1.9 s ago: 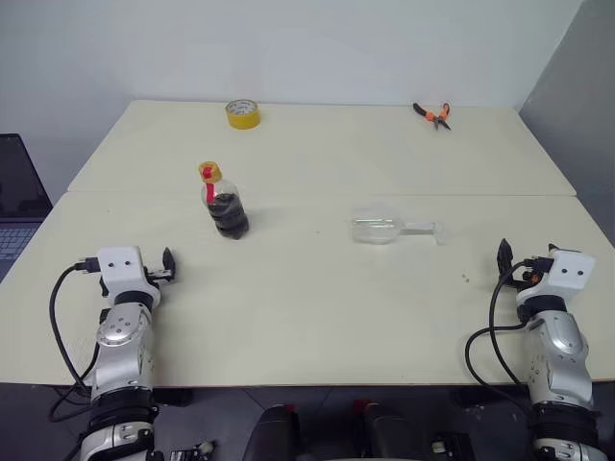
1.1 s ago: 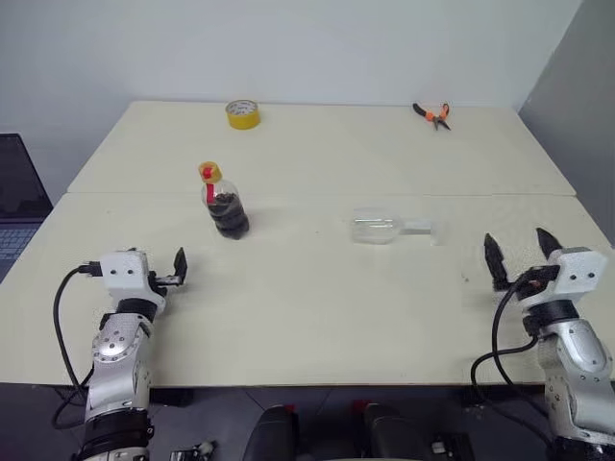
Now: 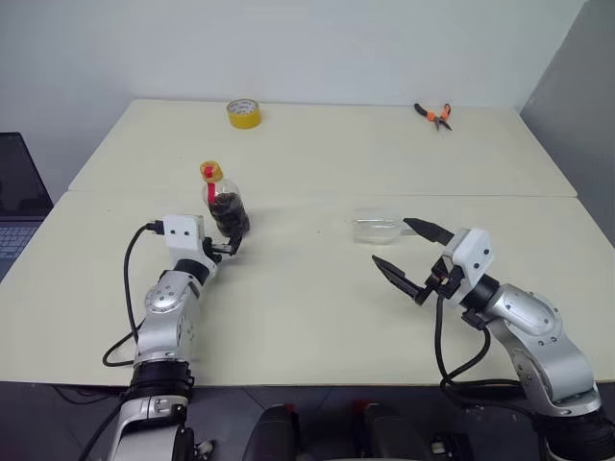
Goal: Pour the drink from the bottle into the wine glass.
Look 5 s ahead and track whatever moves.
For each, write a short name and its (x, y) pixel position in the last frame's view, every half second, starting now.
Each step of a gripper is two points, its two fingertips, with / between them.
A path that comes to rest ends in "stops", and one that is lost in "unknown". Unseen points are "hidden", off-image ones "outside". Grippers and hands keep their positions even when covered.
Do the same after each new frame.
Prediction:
plastic bottle of dark drink: (224, 203) (224, 203) (227, 205) (273, 215) (290, 225) (296, 229) stops
yellow bottle cap: (210, 172) (210, 172) (215, 175) (269, 187) (293, 196) (305, 201) (306, 200) (302, 194) (299, 197) (303, 195) (306, 196)
left gripper: (199, 217)/(241, 224) (213, 201)/(255, 209) (217, 202)/(248, 207) (263, 209)/(290, 216) (278, 219)/(303, 228) (285, 224)/(309, 233) stops
right gripper: (372, 255)/(403, 219) (368, 251)/(400, 212) (368, 247)/(399, 209) (333, 209)/(371, 181) (296, 192)/(337, 170) (280, 201)/(320, 181) (291, 198)/(309, 188) (288, 197)/(299, 181) (292, 209)/(307, 181) (276, 195)/(310, 170) (285, 197)/(320, 178)

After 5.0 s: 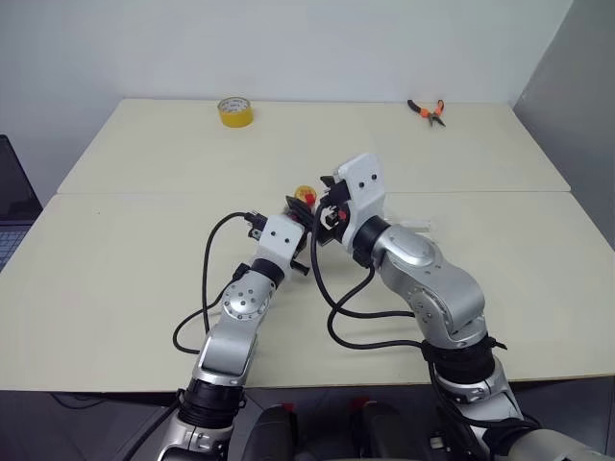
right gripper: (285, 197)/(320, 178) (289, 194)/(308, 179) (285, 193)/(302, 175) (283, 195)/(311, 168) (285, 195)/(322, 163) (312, 202)/(349, 173) (295, 201)/(332, 168) (294, 197)/(331, 167) (304, 205)/(341, 174) (298, 205)/(335, 178) (291, 205)/(330, 181)

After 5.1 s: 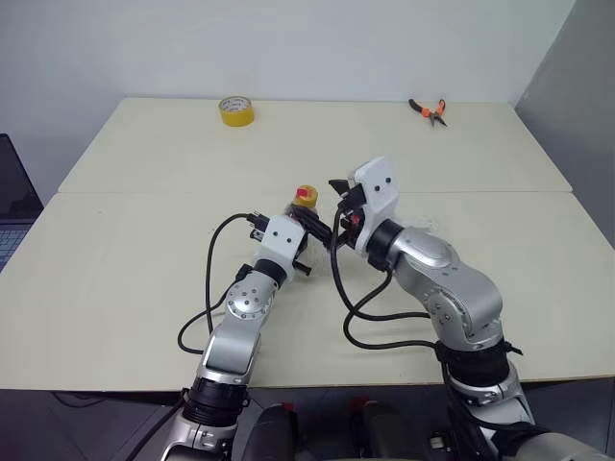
plastic bottle of dark drink: (300, 223) (300, 223) (300, 223) (300, 223) (300, 223) (299, 222) (294, 218) (288, 214) (279, 204) (277, 204) (240, 206)
yellow bottle cap: (306, 196) (306, 196) (306, 197) (307, 197) (308, 195) (320, 198) (380, 217) (440, 235) (485, 277) (482, 283) hidden
left gripper: (287, 219)/(311, 229) (287, 219)/(311, 229) (287, 219)/(311, 229) (287, 219)/(311, 229) (287, 219)/(311, 229) (286, 218)/(311, 228) (281, 215)/(306, 223) (275, 212)/(302, 219) (265, 203)/(293, 209) (263, 203)/(291, 209) (228, 206)/(258, 210)
right gripper: (290, 205)/(329, 181) (300, 206)/(338, 183) (311, 208)/(348, 185) (304, 205)/(339, 183) (292, 195)/(325, 179) (307, 197)/(324, 187) (367, 214)/(385, 207) (428, 232)/(446, 227) (475, 272)/(492, 270) (462, 279)/(503, 279) (368, 241)/(404, 209)

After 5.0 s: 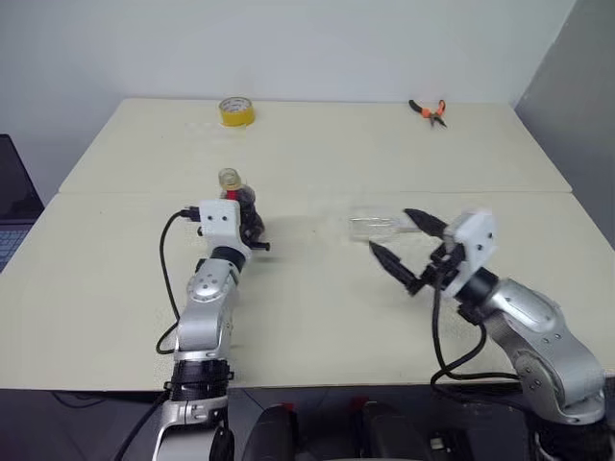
plastic bottle of dark drink: (240, 206) (221, 198) (227, 197) (231, 198) (233, 199) (227, 199) stops
clear wine glass: (392, 227) (392, 227) (392, 227) (392, 227) (392, 227) (392, 227) (392, 227) (381, 210) (359, 181) (335, 201) (320, 221)
left gripper: (228, 206)/(258, 210) (209, 196)/(239, 200) (214, 201)/(249, 206) (222, 221)/(261, 233) (246, 244)/(277, 267) (287, 235)/(307, 270) (287, 231)/(307, 265) (287, 230)/(308, 262) (259, 246)/(280, 275) (255, 243)/(276, 274) (252, 238)/(273, 272)
right gripper: (368, 241)/(404, 209) (331, 248)/(362, 214) (333, 255)/(363, 221) (363, 262)/(391, 228) (414, 258)/(440, 224) (408, 240)/(428, 207) (399, 233)/(417, 200) (397, 216)/(402, 206) (361, 207)/(371, 205) (333, 224)/(344, 221) (313, 240)/(325, 237)

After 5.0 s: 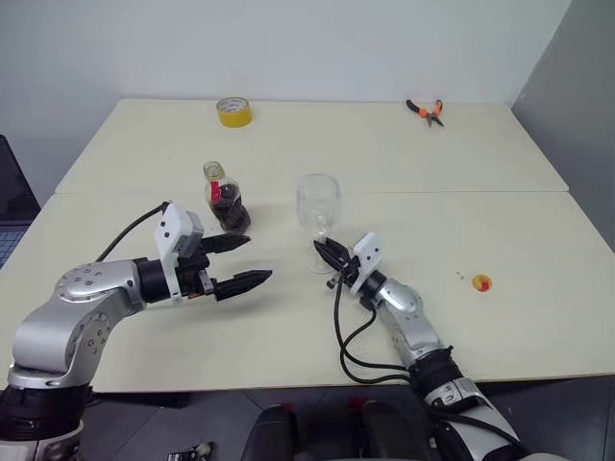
plastic bottle of dark drink: (227, 199) (227, 199) (227, 199) (227, 199) (227, 199) (227, 199) (227, 199) (227, 199) (244, 188) (267, 169) (288, 158)
left gripper: (252, 238)/(273, 272) (253, 236)/(275, 269) (251, 229)/(274, 262) (236, 223)/(265, 249) (205, 220)/(245, 234) (210, 211)/(252, 221) (210, 202)/(251, 210) (214, 197)/(256, 204) (233, 185)/(262, 193) (255, 166)/(282, 176) (270, 151)/(287, 175)
right gripper: (313, 240)/(325, 237) (303, 254)/(331, 236) (315, 276)/(342, 249) (344, 291)/(370, 261) (366, 292)/(393, 257) (360, 265)/(389, 229) (358, 269)/(386, 229) (351, 276)/(378, 232) (348, 271)/(376, 227) (346, 263)/(376, 220) (345, 246)/(380, 207)

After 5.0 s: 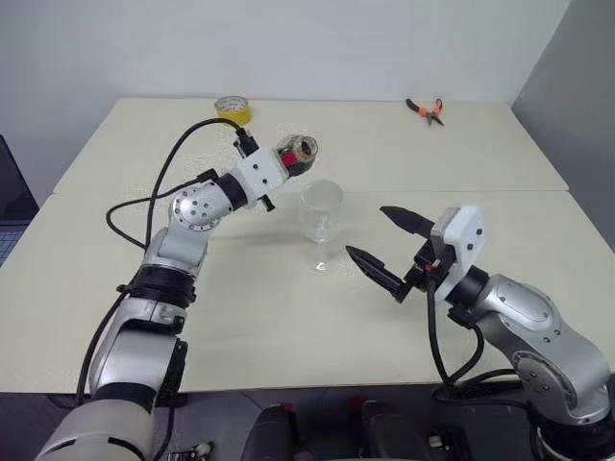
plastic bottle of dark drink: (288, 158) (287, 153) (290, 146) (291, 141) (293, 140) (290, 136) (288, 135) (289, 134) (287, 135) (295, 141) (282, 146)
left gripper: (270, 151)/(287, 175) (274, 134)/(283, 161) (291, 129)/(279, 157) (301, 125)/(280, 154) (302, 125)/(281, 154) (297, 120)/(277, 150) (292, 117)/(275, 148) (293, 116)/(276, 147) (291, 117)/(274, 148) (296, 126)/(283, 155) (269, 139)/(284, 162)
right gripper: (345, 246)/(380, 207) (337, 247)/(371, 206) (333, 250)/(366, 208) (332, 247)/(365, 206) (332, 251)/(364, 208) (333, 254)/(365, 212) (332, 255)/(364, 213) (332, 255)/(364, 214) (334, 258)/(365, 217) (334, 258)/(365, 218) (333, 254)/(365, 212)

